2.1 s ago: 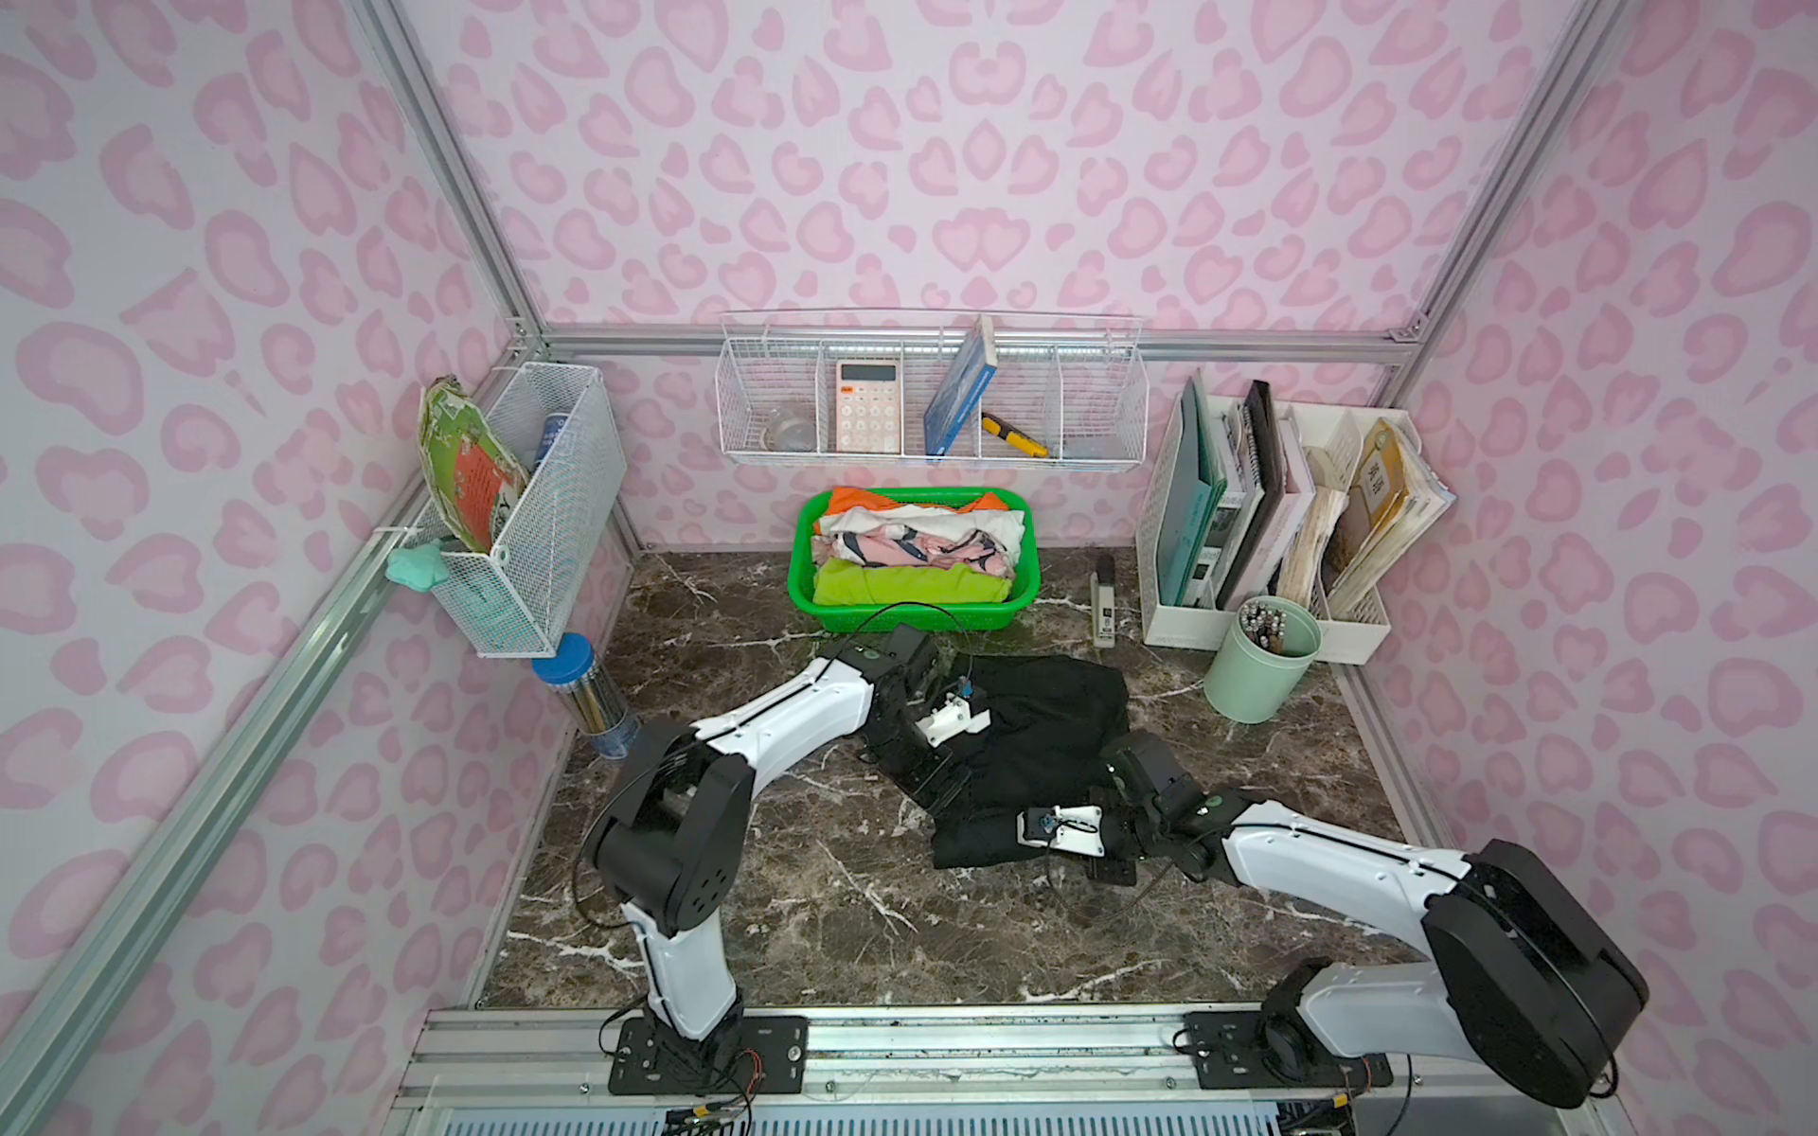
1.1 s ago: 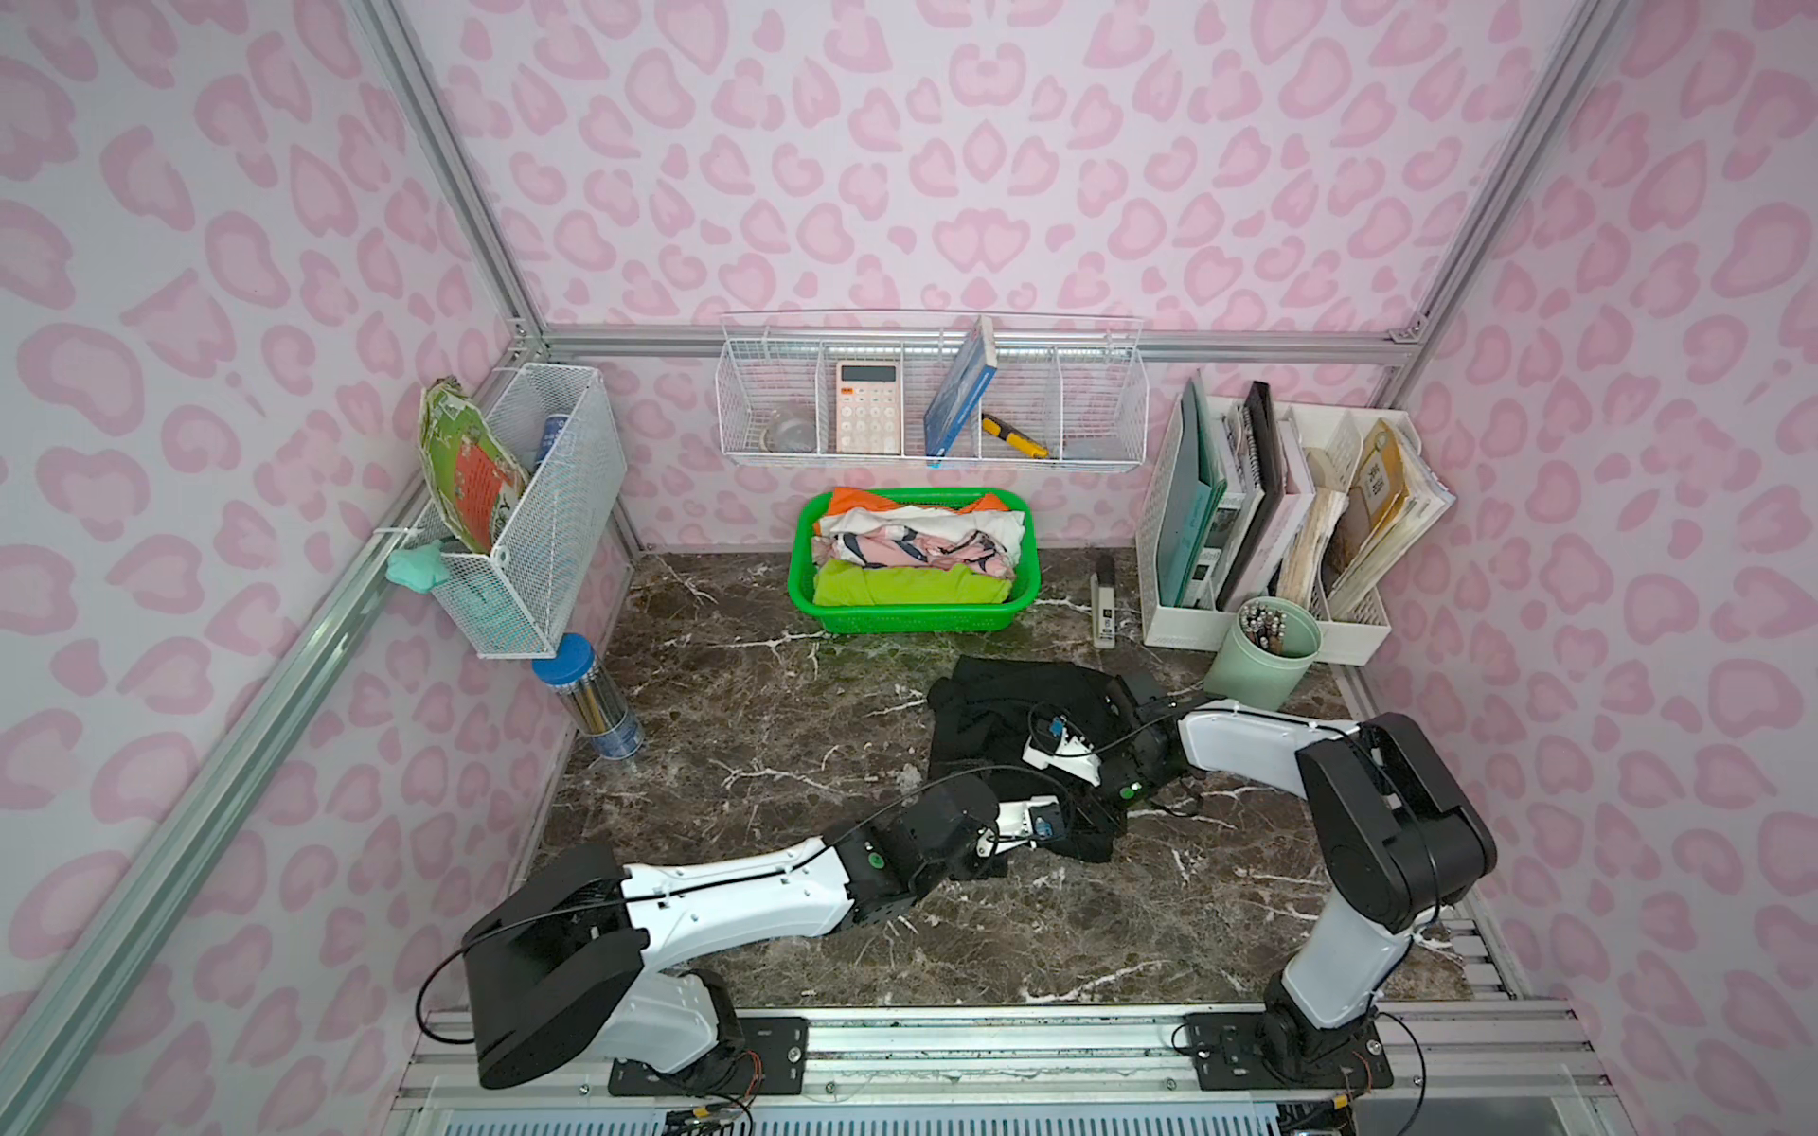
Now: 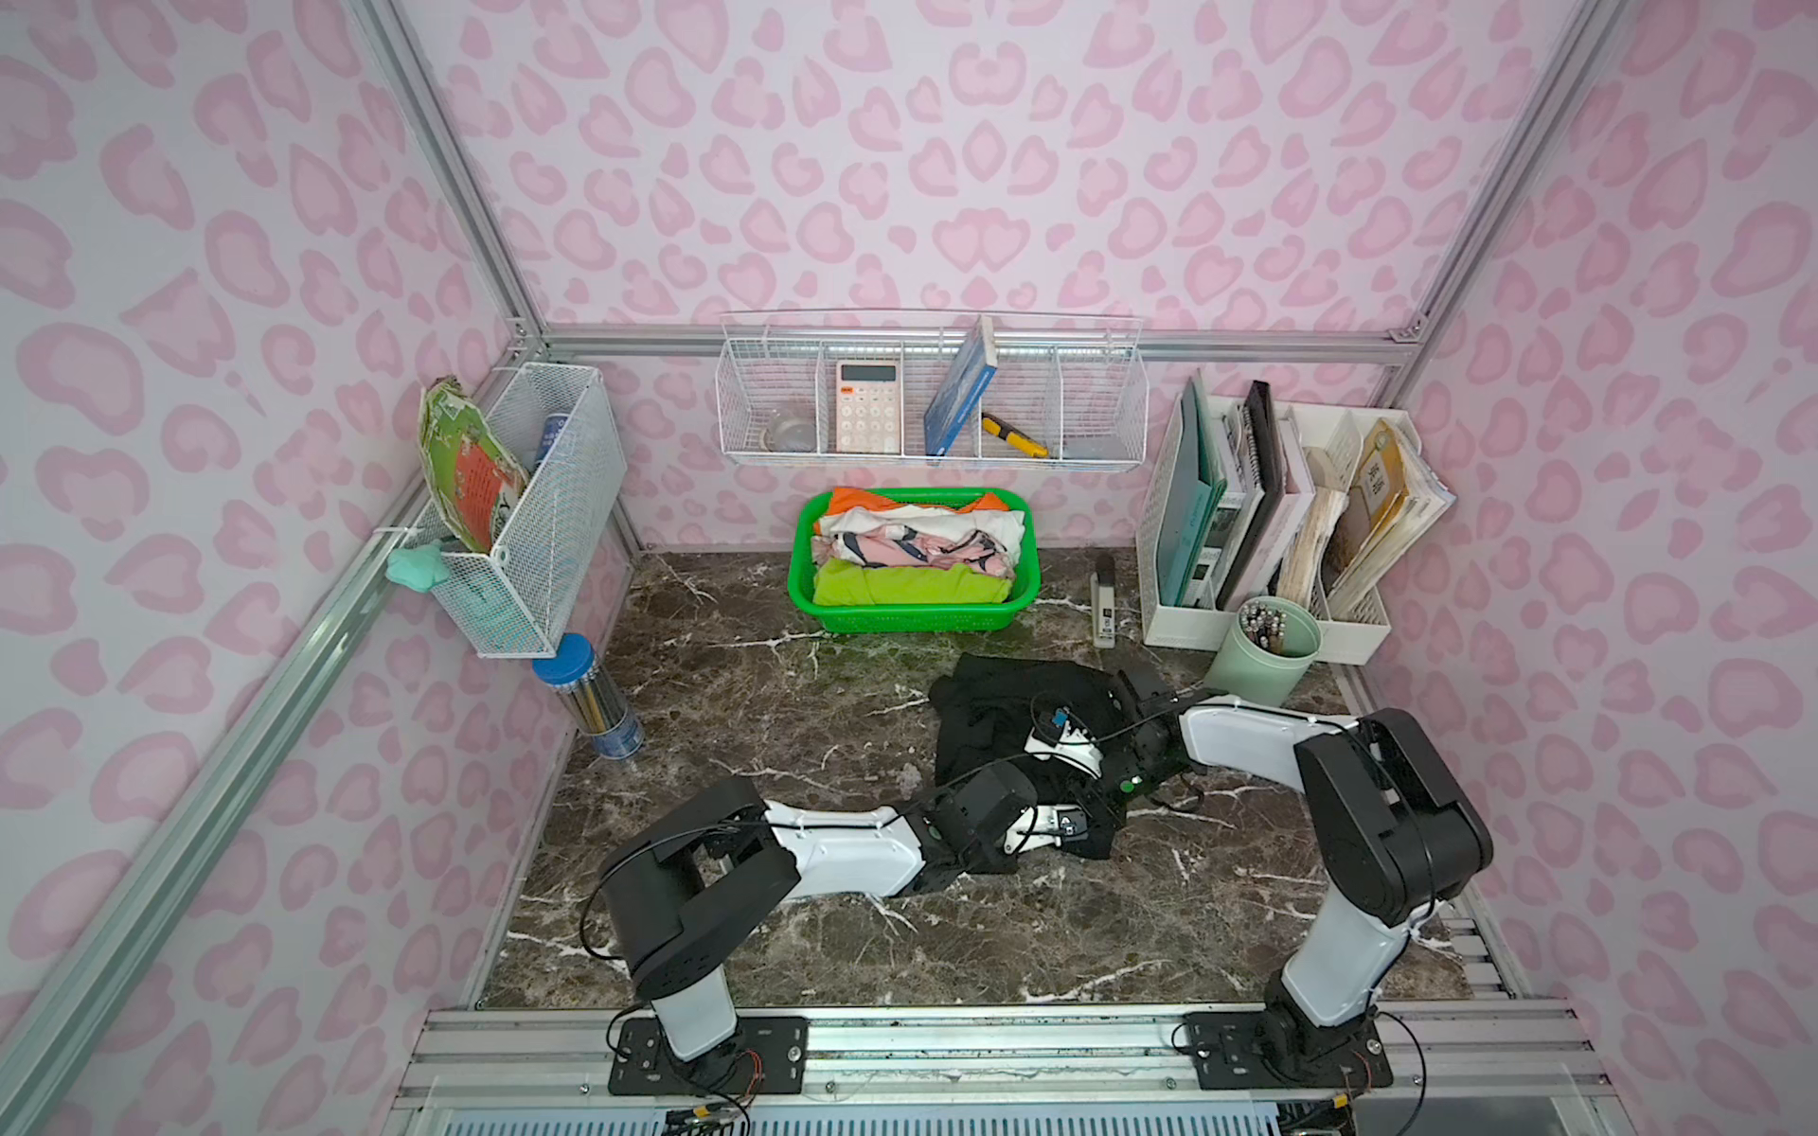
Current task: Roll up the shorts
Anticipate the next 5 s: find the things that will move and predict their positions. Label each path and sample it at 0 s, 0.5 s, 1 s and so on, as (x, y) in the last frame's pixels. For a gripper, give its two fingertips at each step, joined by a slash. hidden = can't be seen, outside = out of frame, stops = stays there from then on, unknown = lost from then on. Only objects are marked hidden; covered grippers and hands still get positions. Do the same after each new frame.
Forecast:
robot's left gripper: (1012, 803)/(1015, 822) (1001, 811)/(1003, 820) (993, 825)/(996, 833) (988, 826)/(992, 831) (987, 835)/(991, 837) (986, 833)/(990, 835) (959, 786)/(995, 820) (900, 739)/(945, 792) (939, 755)/(969, 832) (991, 771)/(1002, 847) (991, 798)/(993, 813)
robot's right gripper: (1046, 825)/(1048, 818) (1066, 790)/(1095, 752) (1105, 751)/(1154, 704) (1060, 815)/(1080, 735) (1039, 880)/(1032, 804) (1031, 835)/(1031, 828) (1048, 839)/(1047, 827) (1046, 823)/(1045, 813) stops

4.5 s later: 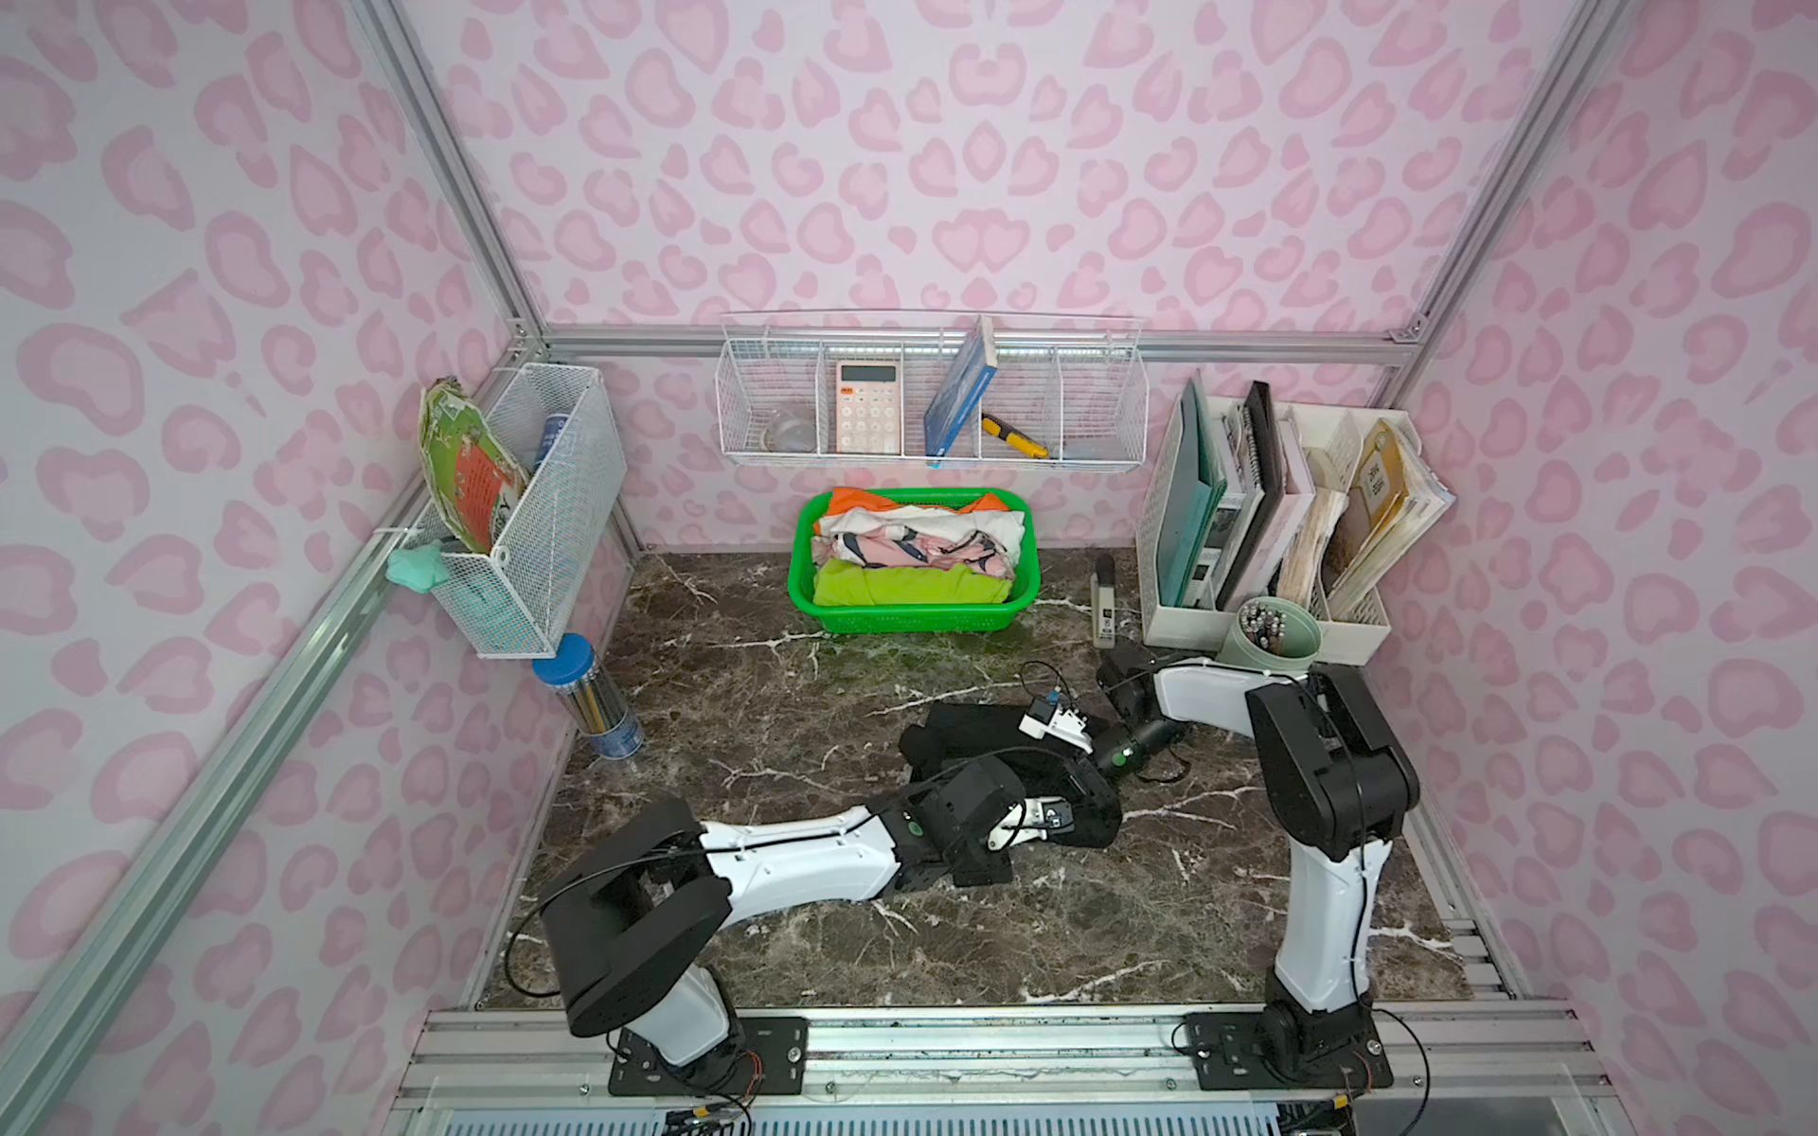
robot's left gripper: (991, 771)/(1002, 847) (991, 798)/(993, 813) (990, 794)/(994, 811) (989, 802)/(993, 819) (977, 818)/(984, 829) (981, 825)/(989, 833) (982, 826)/(990, 834) (966, 793)/(998, 833) (896, 733)/(939, 784) (929, 721)/(957, 798) (963, 755)/(971, 830)
robot's right gripper: (1039, 813)/(1039, 809) (1040, 811)/(1041, 806) (1068, 776)/(1093, 741) (1109, 732)/(1156, 688) (1067, 820)/(1083, 738) (1054, 865)/(1052, 785) (1045, 843)/(1043, 794) (1046, 817)/(1045, 810) (1052, 821)/(1052, 813) (1038, 798)/(1039, 793) (1035, 798)/(1035, 794)

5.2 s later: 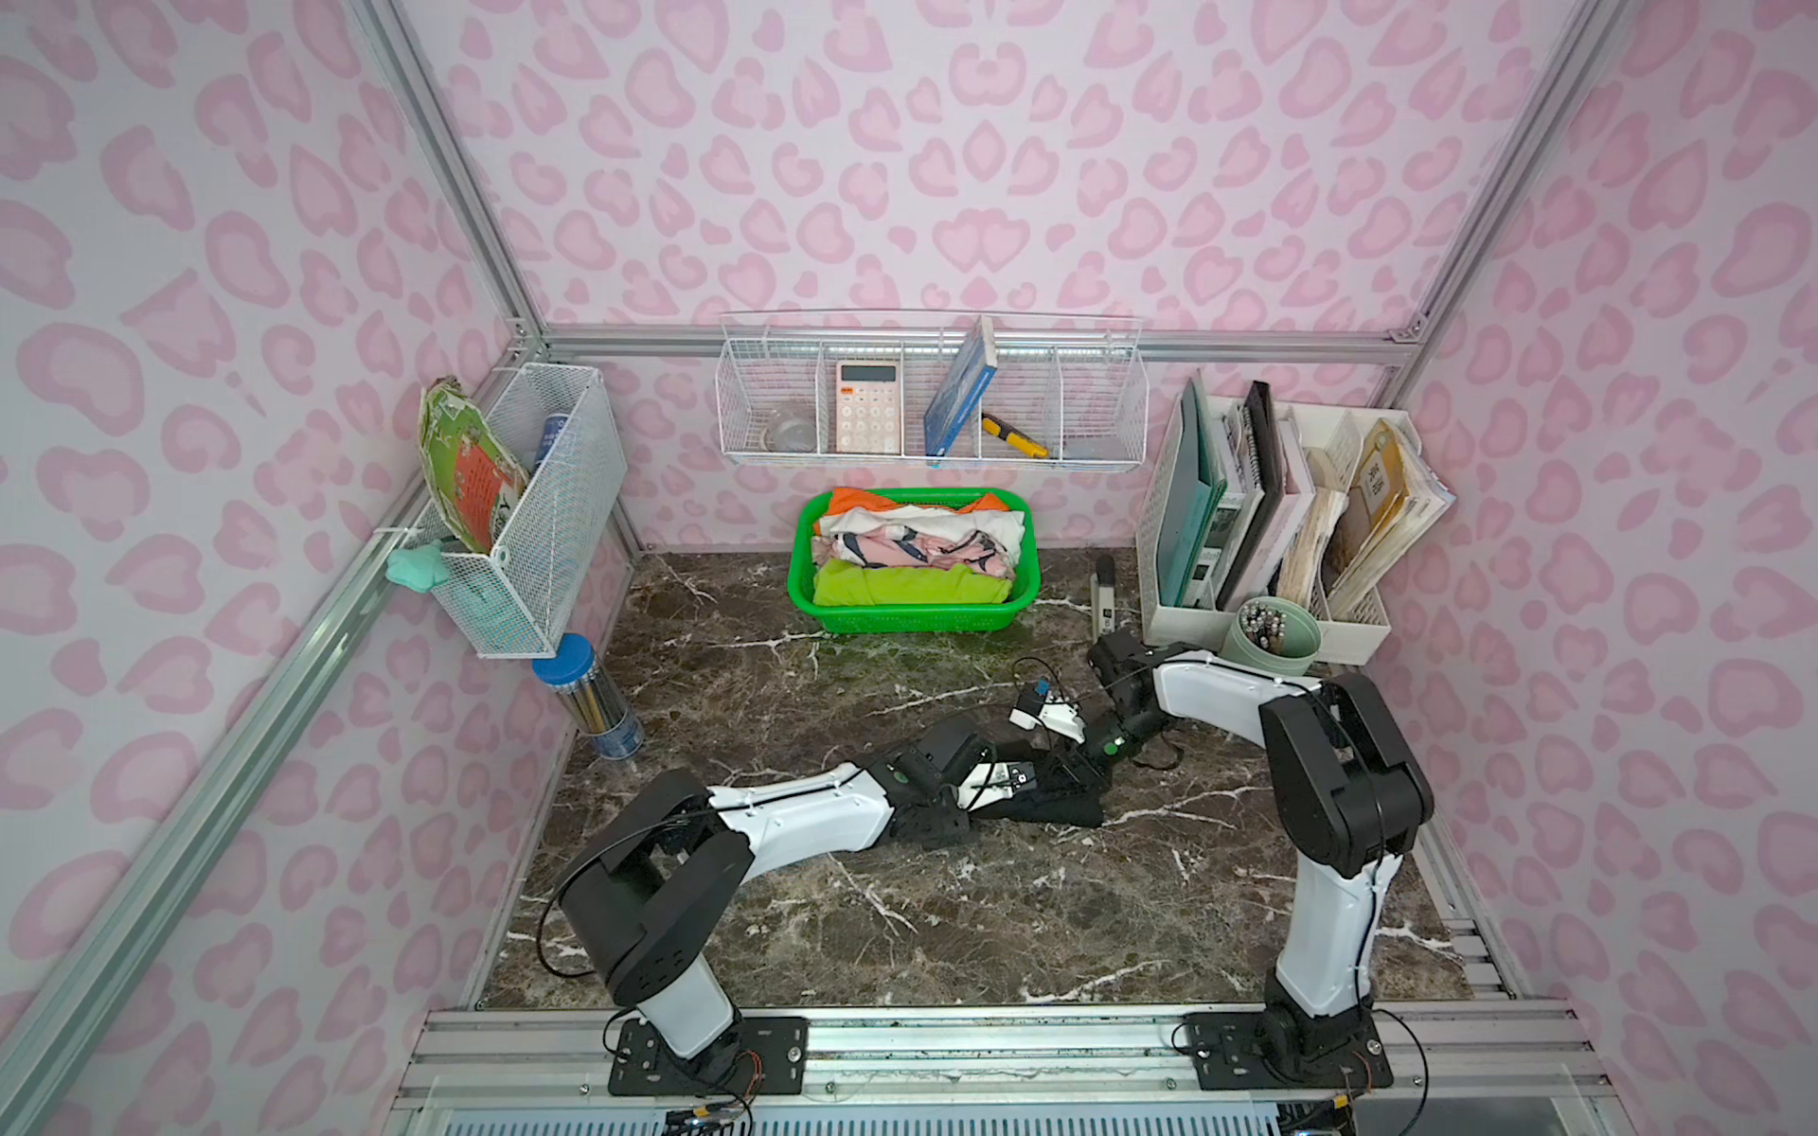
black shorts: (1003, 784) (1008, 778) (1011, 773) (1014, 772) (1014, 768) (1009, 747) (981, 650) (936, 525) (935, 557) stops
robot's left gripper: (950, 754)/(961, 816) (957, 772)/(962, 785) (955, 772)/(961, 788) (956, 773)/(962, 789) (956, 773)/(962, 788) (951, 769)/(958, 784) (919, 644)/(929, 657) (869, 478)/(879, 491) (842, 542)/(877, 577) (836, 510)/(875, 530) (905, 534)/(907, 534)
robot's right gripper: (1035, 796)/(1036, 793) (1044, 783)/(1046, 777) (1080, 755)/(1117, 696) (1052, 833)/(1063, 755) (1031, 797)/(1039, 741) (1029, 773)/(1029, 766) (1001, 639)/(1005, 628) (961, 492)/(964, 483) (957, 557)/(959, 548) stops

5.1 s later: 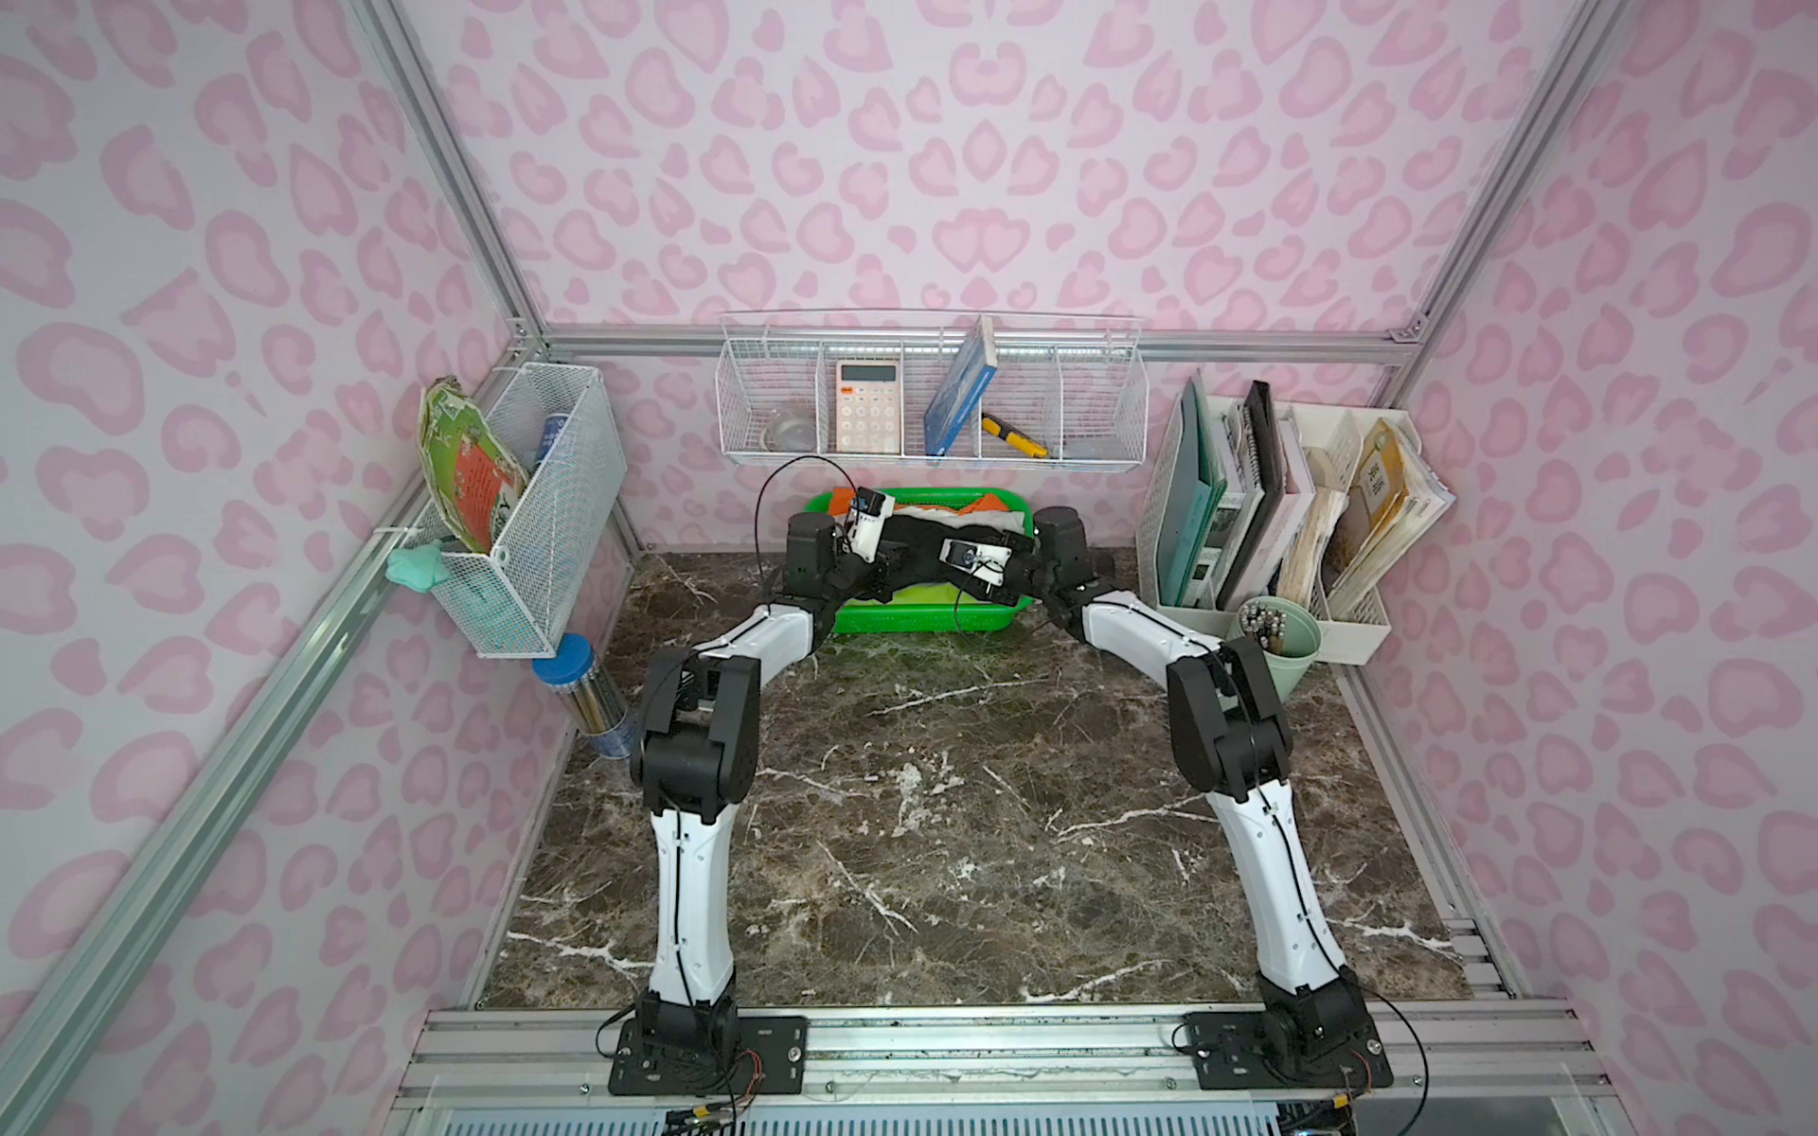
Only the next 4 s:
robot's left gripper: (909, 548)/(911, 549) (914, 552)/(916, 553) (912, 553)/(914, 553) (905, 557)/(908, 558) (828, 488)/(894, 507) (699, 672)/(776, 661) (692, 708)/(762, 696) (681, 718)/(750, 703) (671, 712)/(740, 692)
robot's right gripper: (960, 563)/(966, 545) (962, 608)/(972, 542) (967, 528)/(968, 524) (953, 554)/(954, 552) (976, 539)/(1014, 483) (1142, 639)/(1205, 616) (1184, 706)/(1253, 698) (1197, 694)/(1270, 690) (1199, 693)/(1272, 690)

